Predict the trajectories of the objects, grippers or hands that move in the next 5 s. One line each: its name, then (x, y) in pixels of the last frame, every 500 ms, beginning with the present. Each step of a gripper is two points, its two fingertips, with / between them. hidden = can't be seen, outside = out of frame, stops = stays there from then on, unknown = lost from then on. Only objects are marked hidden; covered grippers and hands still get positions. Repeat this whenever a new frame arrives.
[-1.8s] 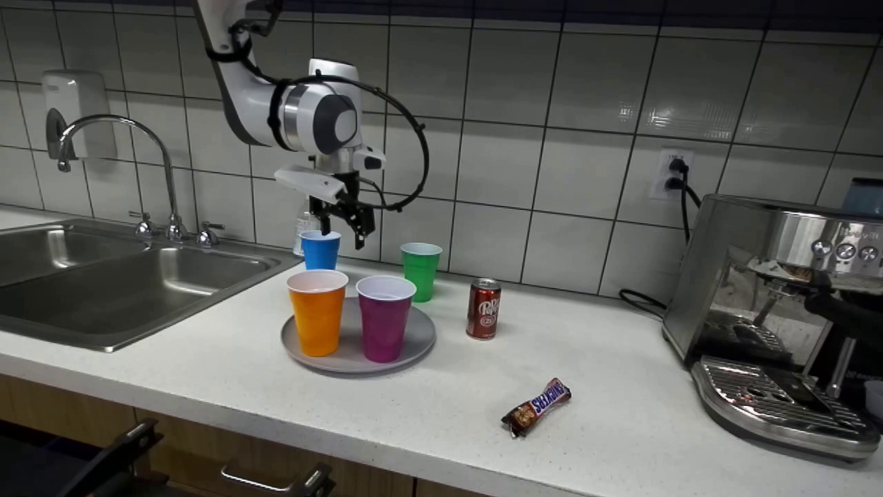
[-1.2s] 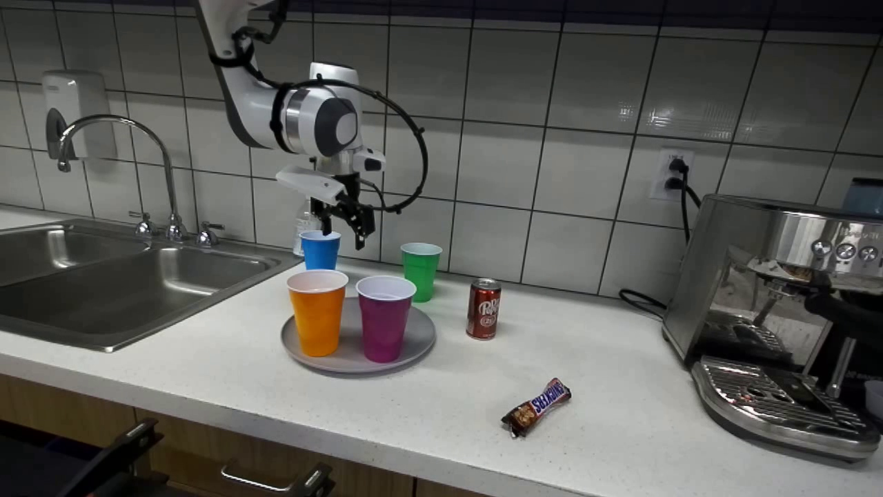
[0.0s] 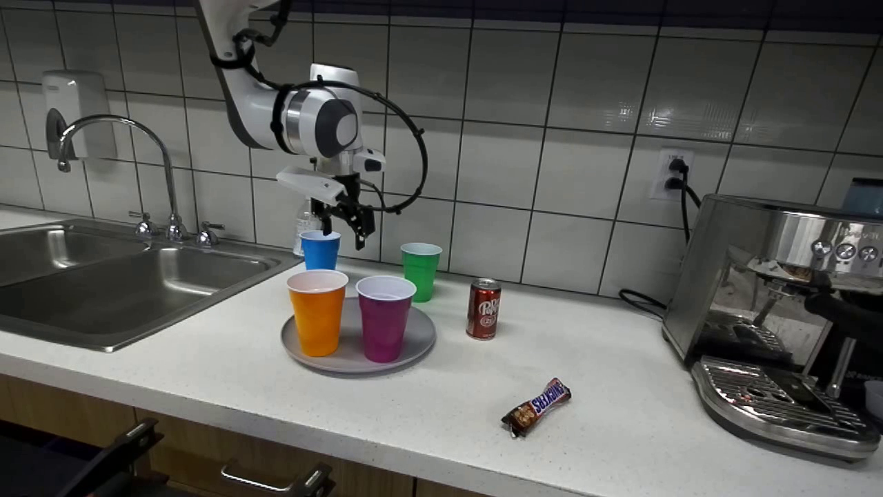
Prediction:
blue plastic cup: (322, 257) (322, 257) (322, 257) (322, 257) (322, 257) (322, 257) (321, 257) (319, 257) (318, 257) (317, 250) (317, 238)
gripper: (360, 248)/(328, 236) (360, 246)/(328, 234) (362, 235)/(330, 223) (358, 231)/(327, 219) (357, 237)/(326, 225) (353, 243)/(323, 231) (350, 249)/(320, 238) (348, 251)/(321, 241) (339, 251)/(329, 248) (332, 249)/(331, 248) (334, 229)/(333, 229)

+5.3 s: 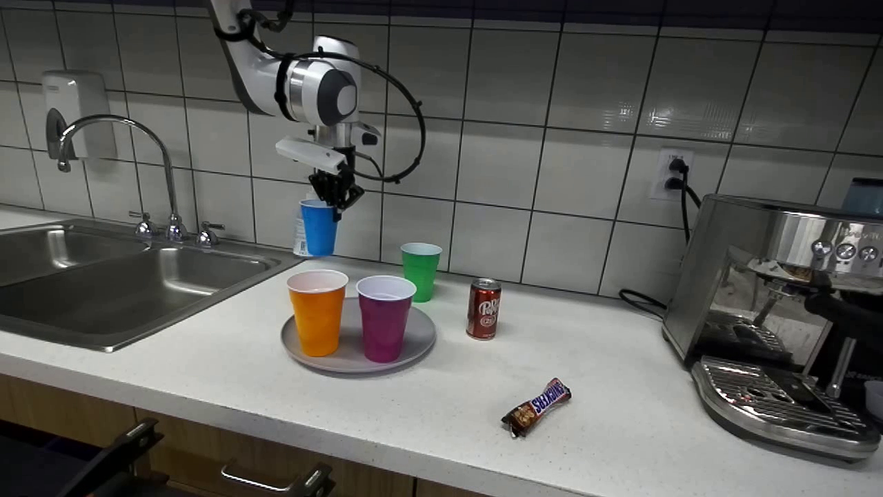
blue plastic cup: (320, 226) (321, 225) (322, 225) (328, 236) (334, 251) (335, 261) (336, 270) (338, 277) (341, 281) stops
gripper: (337, 221)/(336, 221) (336, 219)/(335, 218) (340, 219)/(339, 219) (346, 230)/(345, 230) (355, 245)/(354, 244) (358, 257)/(357, 257) (356, 266)/(355, 266) (356, 269)/(355, 269) (361, 274)/(360, 274) (366, 277)/(358, 274) (377, 265)/(348, 256)

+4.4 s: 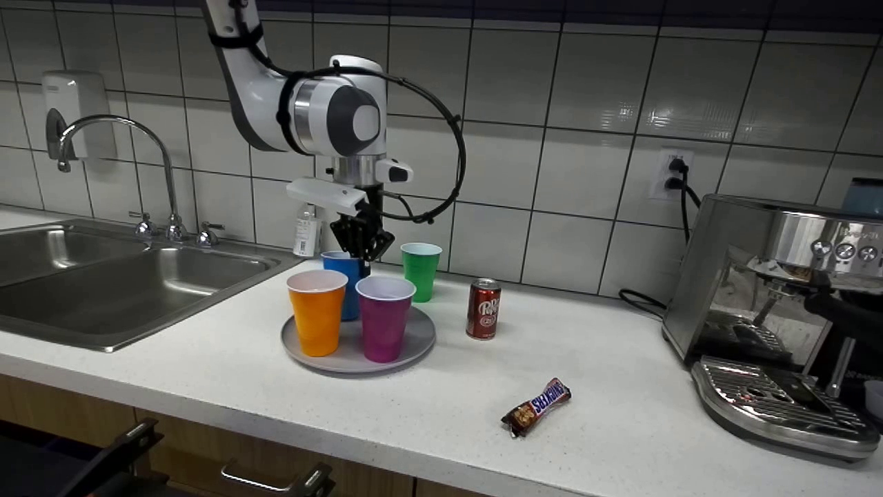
gripper: (365, 277)/(360, 275) (375, 269)/(350, 261) (383, 251)/(346, 240) (395, 239)/(360, 228) (413, 240)/(377, 230) (430, 246)/(393, 238) (428, 246)/(391, 238) (425, 249)/(389, 242) (426, 252)/(390, 244) (432, 242)/(397, 235) (448, 240)/(412, 233)

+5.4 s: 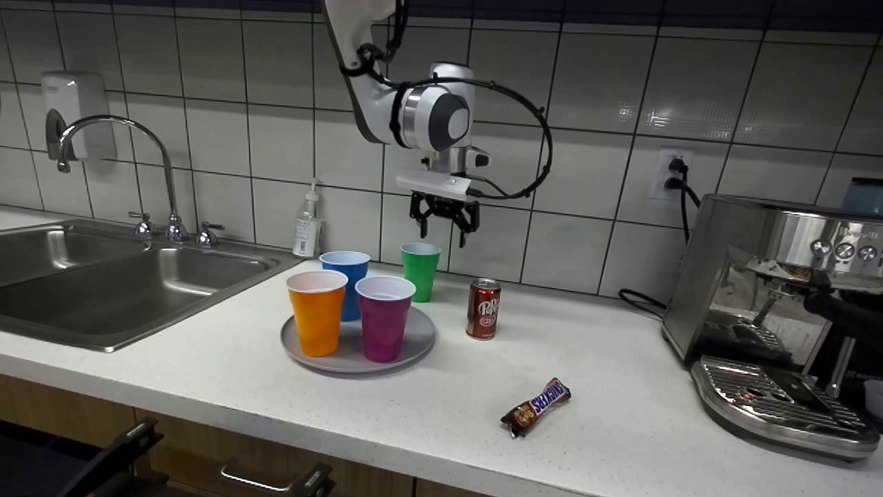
green plastic cup: (419, 271) (419, 271) (419, 271) (419, 271) (414, 272) (416, 269) (416, 254) (409, 248) (402, 241) (400, 245) (400, 257)
gripper: (461, 247)/(425, 239) (456, 264)/(419, 255) (454, 270)/(417, 261) (447, 272)/(422, 266) (435, 271)/(432, 270) (436, 267)/(434, 266) (435, 253)/(434, 252) (427, 238)/(426, 238) (420, 235)/(419, 235) (421, 240)/(419, 240) (420, 253)/(418, 253)

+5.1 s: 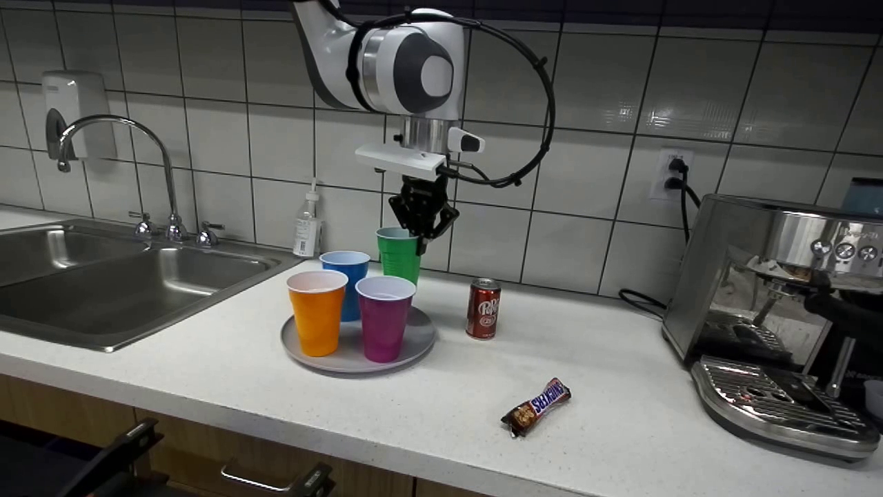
green plastic cup: (400, 261) (399, 270) (399, 279) (400, 287) (400, 290) stops
gripper: (421, 256)/(419, 255) (420, 264)/(418, 264) (419, 273)/(417, 272) (421, 280)/(419, 280) (421, 284)/(419, 283) (421, 286)/(419, 285) (421, 289)/(419, 289) (428, 292)/(412, 287) (441, 287)/(403, 275) (444, 264)/(404, 253) (439, 242)/(399, 232)

